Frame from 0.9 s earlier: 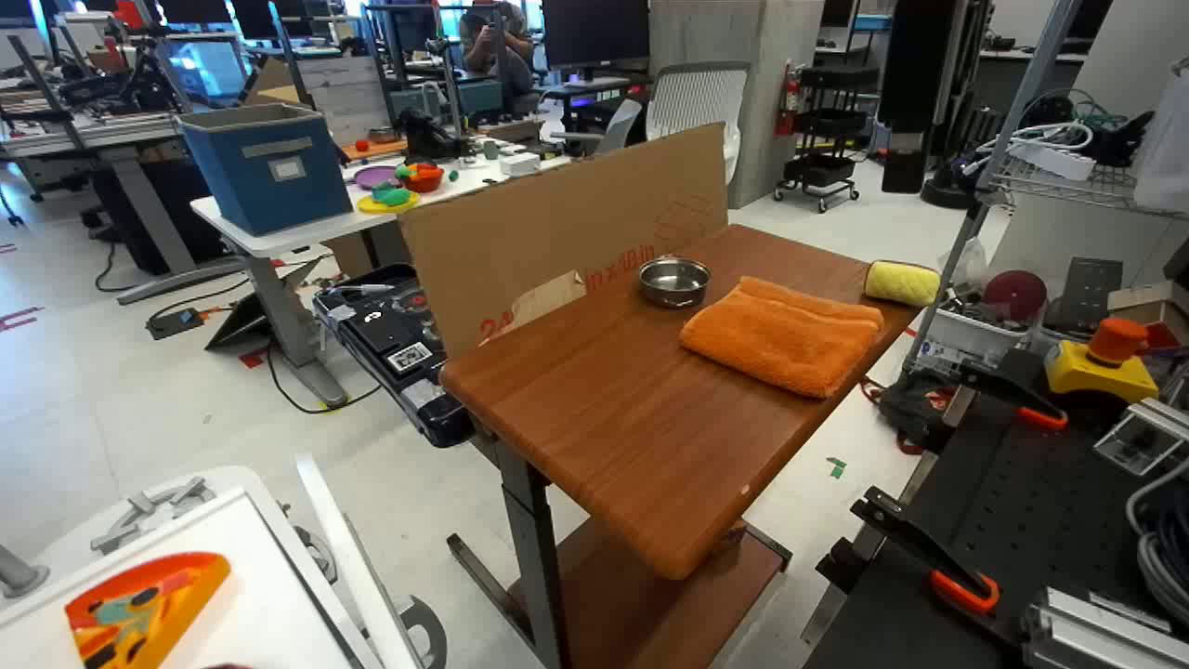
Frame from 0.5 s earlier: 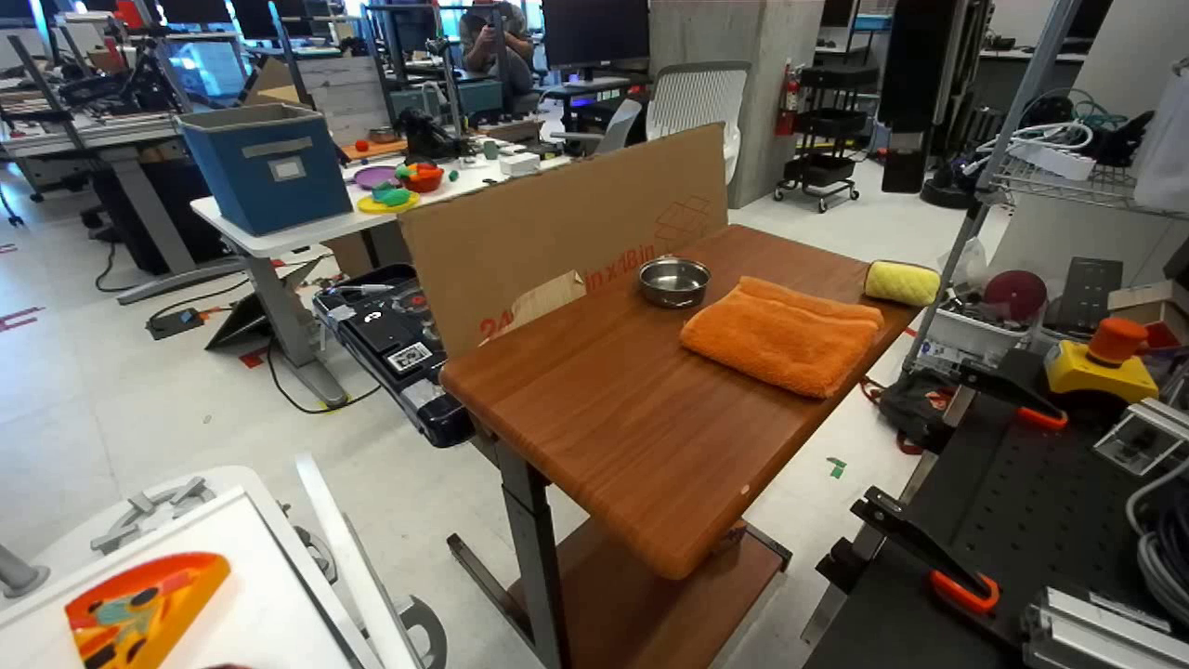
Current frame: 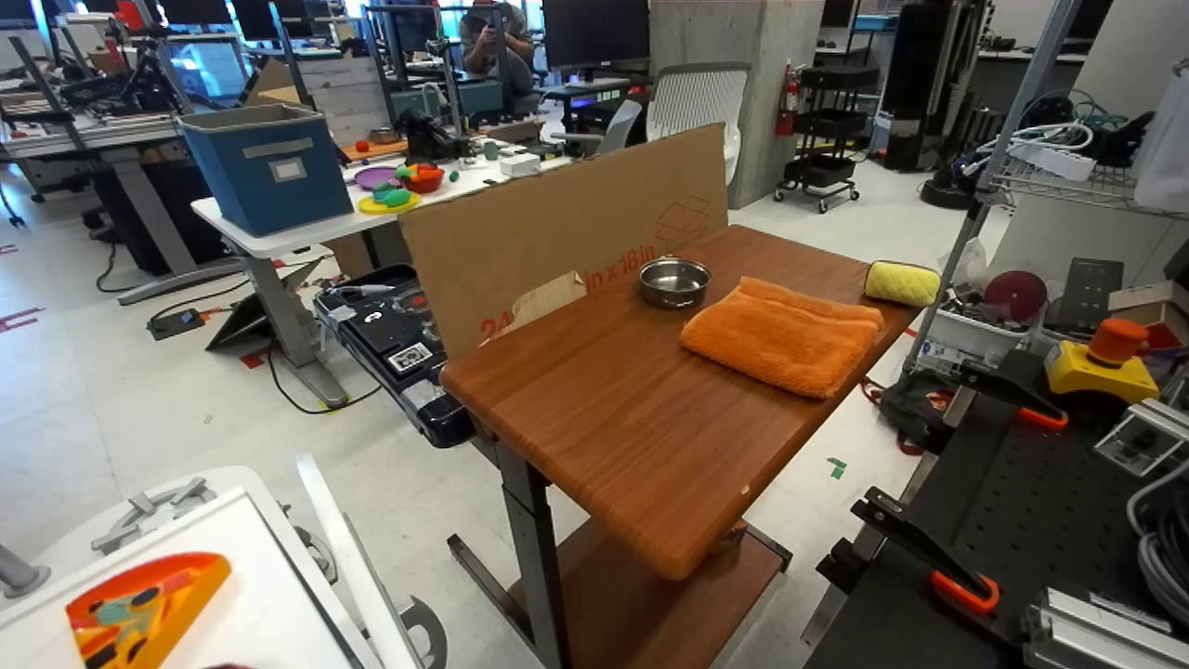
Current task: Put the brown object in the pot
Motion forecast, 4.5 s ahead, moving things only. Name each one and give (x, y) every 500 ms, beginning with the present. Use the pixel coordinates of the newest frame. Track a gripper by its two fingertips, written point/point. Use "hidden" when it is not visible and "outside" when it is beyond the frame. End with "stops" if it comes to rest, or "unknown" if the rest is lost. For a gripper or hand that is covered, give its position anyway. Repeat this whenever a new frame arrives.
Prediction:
yellow sponge with brown edge: (901, 282) (901, 282) (901, 282) (901, 282) (891, 278) (818, 249) (747, 227) (693, 253) (678, 265) (673, 273)
gripper: (927, 133)/(903, 166) (951, 153)/(926, 180) (966, 203)/(936, 227) (936, 245)/(905, 267) (905, 277)/(884, 293) (855, 266)/(848, 271) (735, 222)/(729, 225) (684, 249)/(679, 252) (673, 271)/(658, 280) (695, 230)/(661, 253)

